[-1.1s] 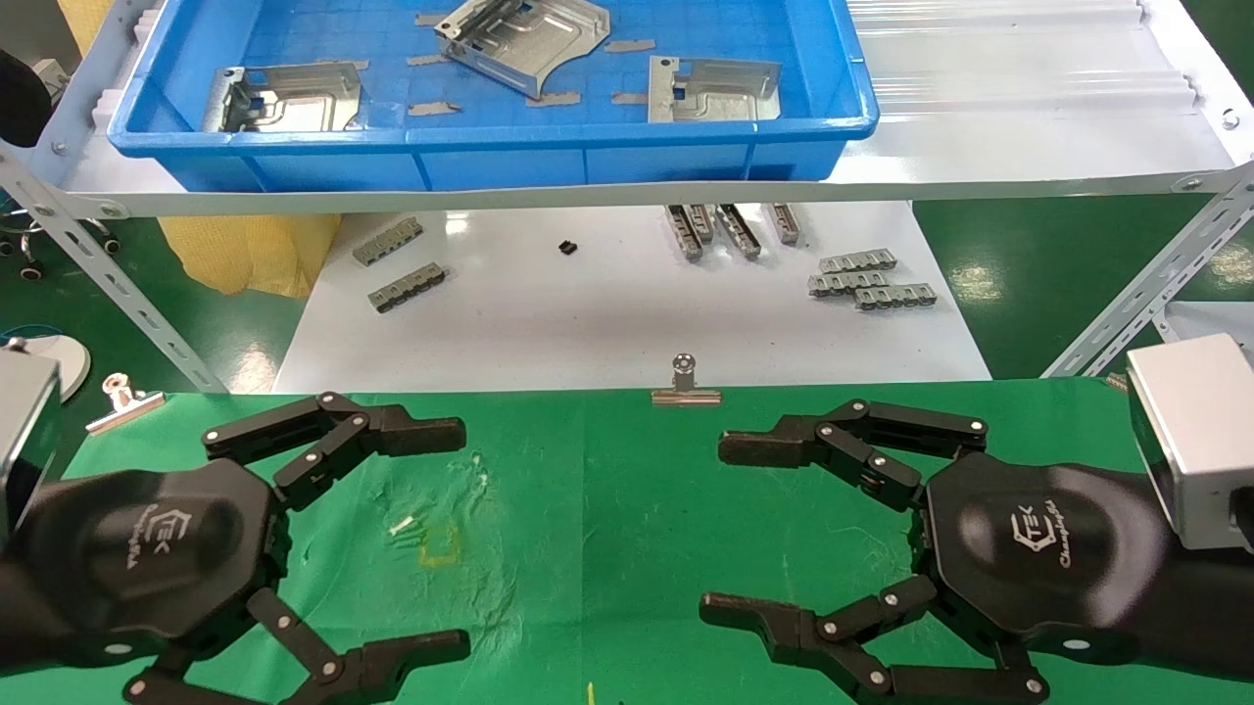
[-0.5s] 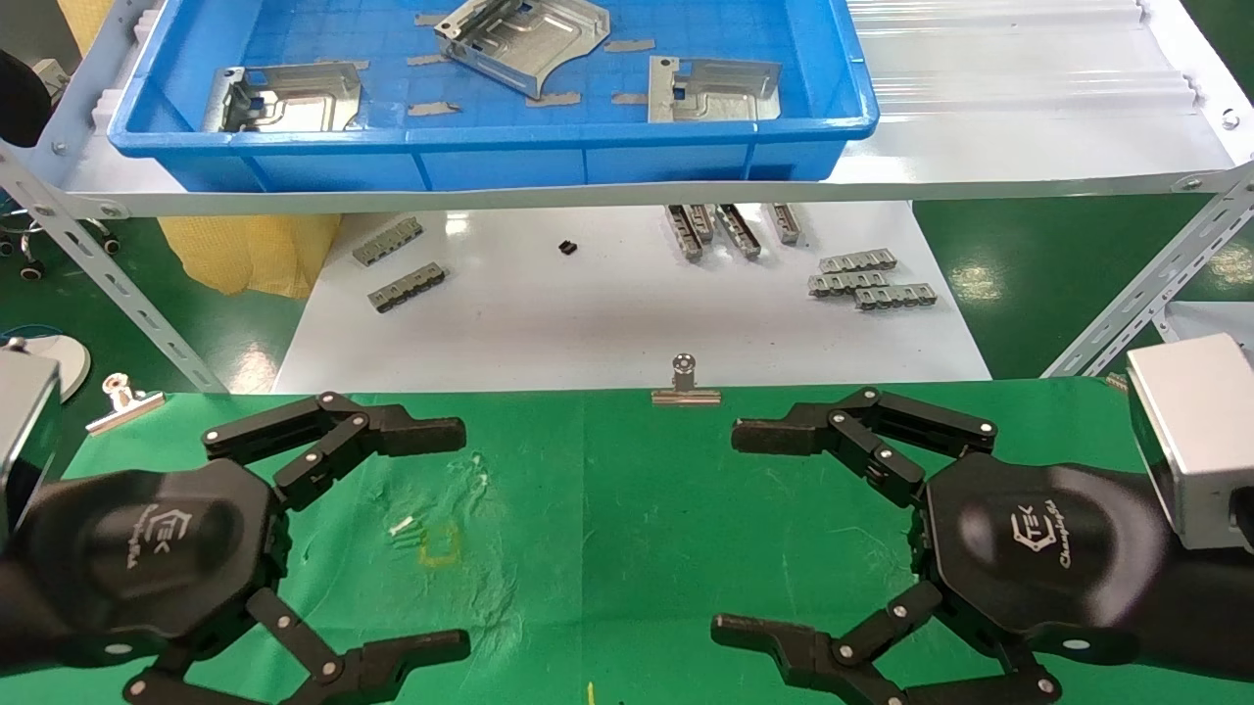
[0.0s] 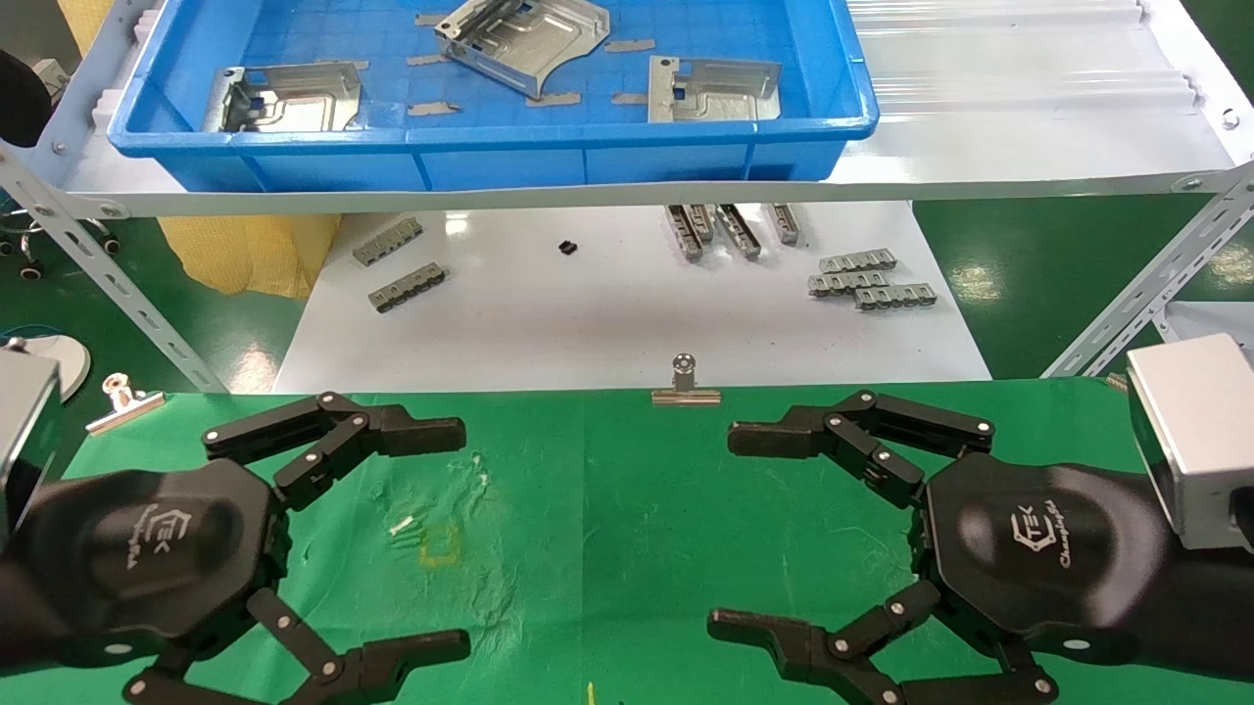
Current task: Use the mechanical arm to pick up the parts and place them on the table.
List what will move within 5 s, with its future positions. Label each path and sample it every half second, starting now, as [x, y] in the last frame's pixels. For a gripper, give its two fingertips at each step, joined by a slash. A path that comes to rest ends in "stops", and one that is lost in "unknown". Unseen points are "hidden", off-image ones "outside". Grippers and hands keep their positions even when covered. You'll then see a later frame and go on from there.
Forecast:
stamped silver metal plate: [525, 35] [525, 35] [525, 35] [525, 35] [525, 35] [525, 35] [525, 35] [525, 35] [513, 91] [492, 184] [471, 276]
robot's left gripper: [463, 617]/[458, 444] [463, 617]/[458, 444] [463, 617]/[458, 443] [470, 367]/[434, 242] outside outside outside outside outside outside [474, 43]/[467, 27]
robot's right gripper: [725, 631]/[731, 444] [708, 596]/[714, 467] [698, 551]/[700, 502] [697, 531]/[697, 520] [697, 531]/[697, 521] [697, 531]/[697, 521] [697, 539]/[698, 513] [702, 576]/[707, 481] [721, 623]/[726, 448] [734, 644]/[738, 436] [735, 645]/[739, 435]

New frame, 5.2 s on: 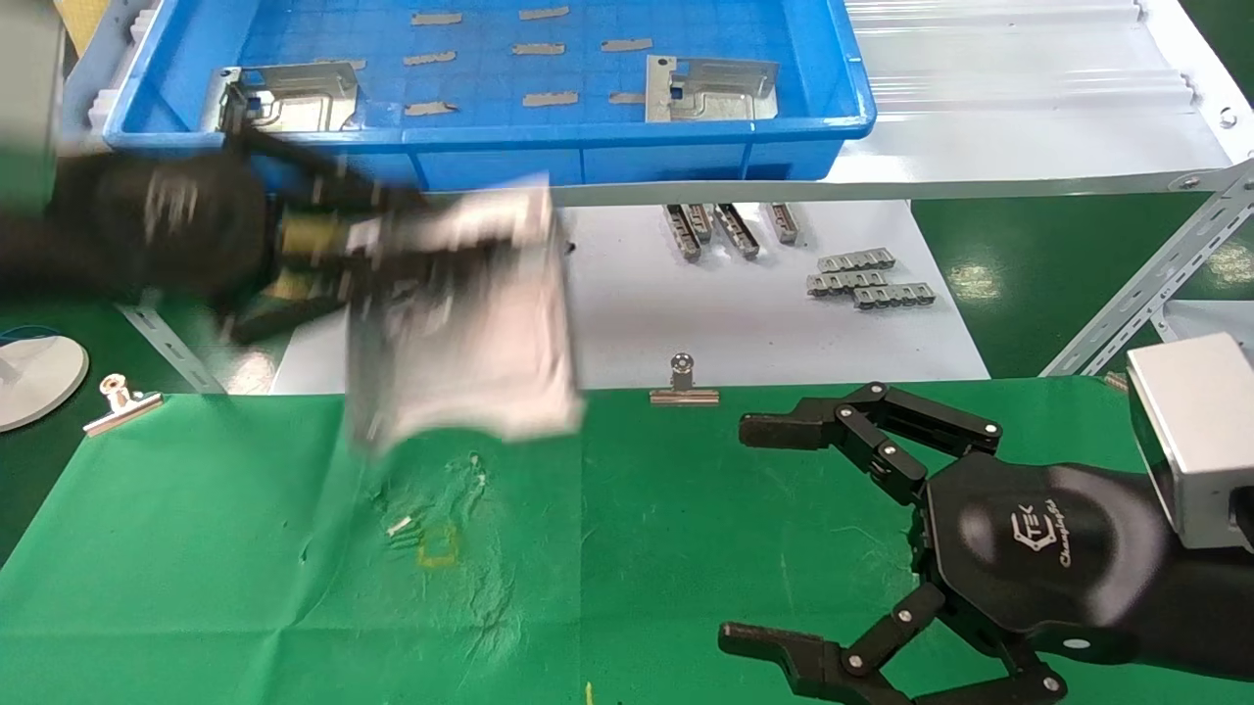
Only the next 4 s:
stamped silver metal plate: [462, 313] [446, 444] [425, 544] [428, 540] stops
robot's left gripper: [467, 207]/[463, 189] [442, 427]/[442, 413] [439, 491]/[440, 478] [443, 488]/[444, 466] [446, 462]/[436, 413] [450, 475]/[435, 396] [463, 473]/[443, 379] [468, 485]/[448, 376] [466, 540]/[452, 402]

